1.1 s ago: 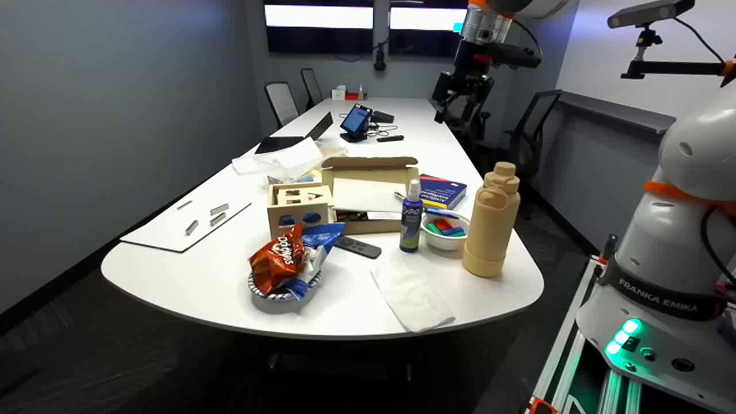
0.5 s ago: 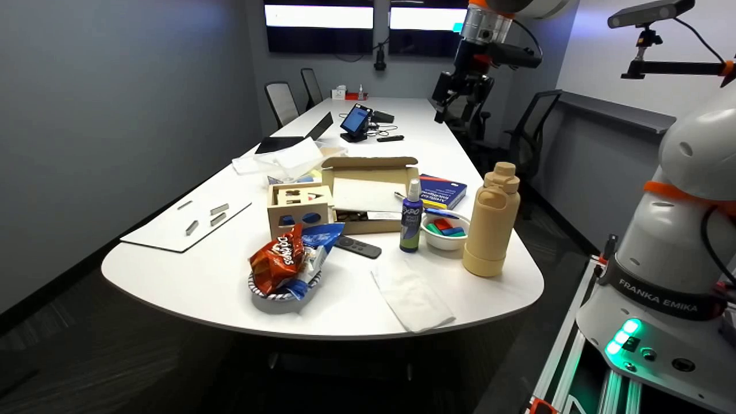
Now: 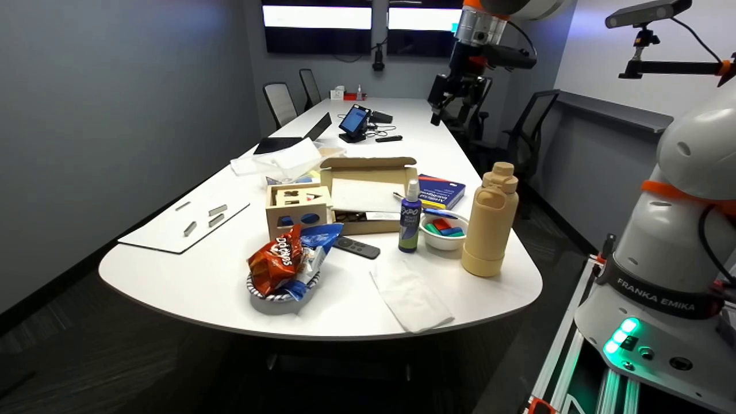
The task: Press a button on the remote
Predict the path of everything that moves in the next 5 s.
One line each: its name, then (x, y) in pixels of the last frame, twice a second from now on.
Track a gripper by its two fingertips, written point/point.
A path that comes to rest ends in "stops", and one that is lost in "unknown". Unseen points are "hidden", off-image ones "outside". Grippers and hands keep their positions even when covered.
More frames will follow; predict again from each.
gripper: (460, 122)/(437, 125) (432, 144)/(409, 152) (402, 173)/(379, 185) (380, 191)/(360, 202) (363, 209)/(356, 212) (355, 219)/(355, 219) (353, 230)/(353, 230) (350, 232)/(349, 232) (347, 238)/(347, 238) stops

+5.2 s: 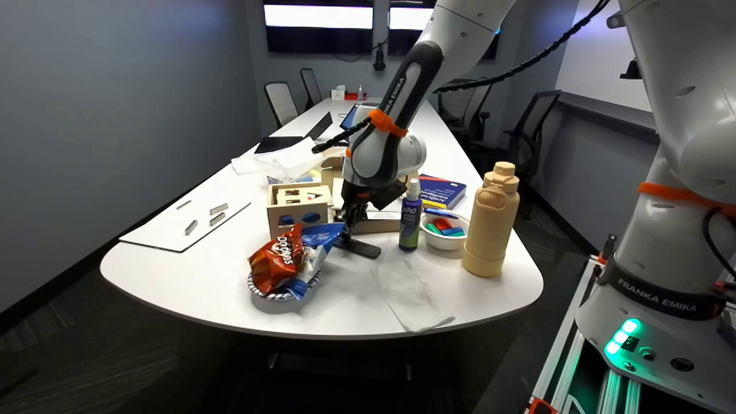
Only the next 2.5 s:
gripper: (346, 238)/(346, 239) (346, 240)/(346, 240) (346, 239)/(346, 240) (344, 238)/(344, 238) (338, 217)/(338, 217) (342, 193)/(335, 198)

